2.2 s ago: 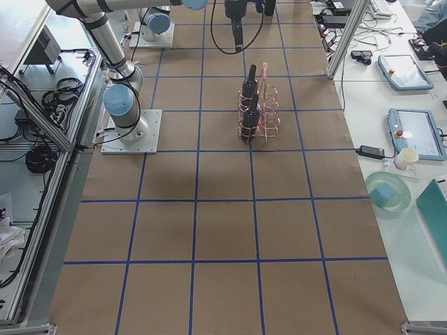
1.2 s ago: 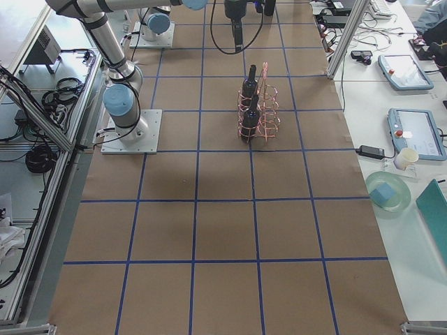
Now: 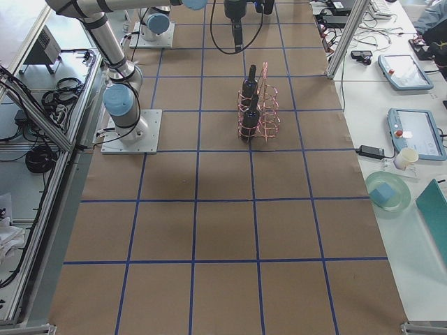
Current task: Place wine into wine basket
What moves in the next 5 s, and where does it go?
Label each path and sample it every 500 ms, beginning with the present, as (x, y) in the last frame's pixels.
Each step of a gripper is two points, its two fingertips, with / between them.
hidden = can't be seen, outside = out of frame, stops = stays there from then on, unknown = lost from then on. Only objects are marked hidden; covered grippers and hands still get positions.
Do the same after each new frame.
dark wine bottle: (268, 1) (262, 10) (256, 19) (249, 29) (241, 39) (240, 42) (238, 45) stops
robot's left gripper: outside outside outside (251, 6)/(252, 9) (244, 19)/(245, 22) (241, 24)/(242, 27) (240, 26)/(241, 30) (240, 27)/(241, 31) (239, 20)/(242, 29) outside/(249, 6) outside
robot's right gripper: (236, 39)/(238, 53) (236, 39)/(238, 53) (236, 39)/(238, 53) (236, 40)/(238, 54) (236, 40)/(238, 54) (236, 40)/(238, 54) (236, 40)/(238, 54) (236, 39)/(238, 53) (236, 38)/(238, 52) (235, 31)/(235, 45) (233, 20)/(231, 33)

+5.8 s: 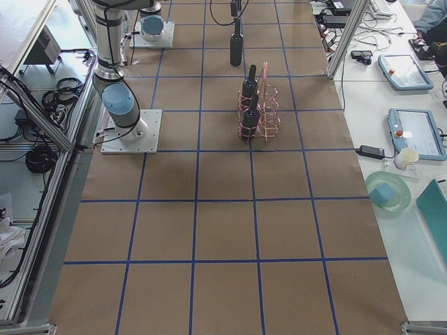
dark wine bottle: (236, 47) (236, 47) (236, 47) (236, 47) (236, 47) (235, 44) (234, 39) (231, 49) (228, 61) (230, 71) (240, 78)
robot's right gripper: (239, 11)/(236, 22) (238, 21)/(235, 31) (239, 24)/(236, 35) (239, 26)/(236, 35) (238, 28)/(237, 34) (237, 29)/(236, 32) (236, 21)/(234, 25) (230, 25)/(228, 29) (225, 38)/(224, 42) (234, 52)/(233, 57) (242, 58)/(242, 63)

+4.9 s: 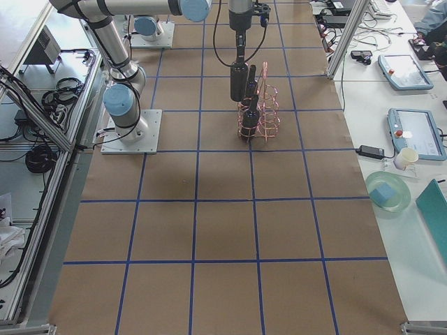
dark wine bottle: (239, 77) (243, 80) (247, 83) (251, 86) (251, 87) (251, 88) (251, 89) (251, 91) (251, 95) (251, 98) (250, 102)
robot's right gripper: (241, 58)/(241, 63) (244, 59)/(245, 65) (251, 63)/(252, 69) (253, 66)/(254, 71) (252, 66)/(254, 72) (251, 67)/(253, 73) (252, 68)/(253, 73) (252, 70)/(253, 75) (253, 75)/(255, 80) (253, 80)/(254, 85) (251, 84)/(252, 89)

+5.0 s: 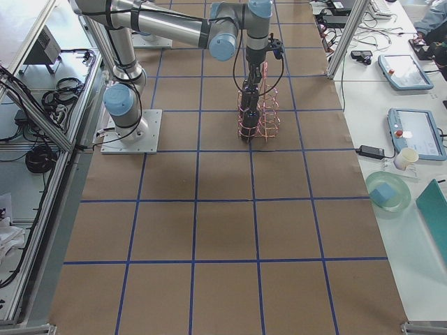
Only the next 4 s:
robot's right gripper: (251, 84)/(252, 89) (250, 86)/(251, 91) (249, 88)/(251, 93) (251, 83)/(253, 92) (249, 61)/(252, 76) (231, 40)/(230, 54) (233, 30)/(229, 45) (238, 33)/(235, 46) (244, 35)/(242, 49)

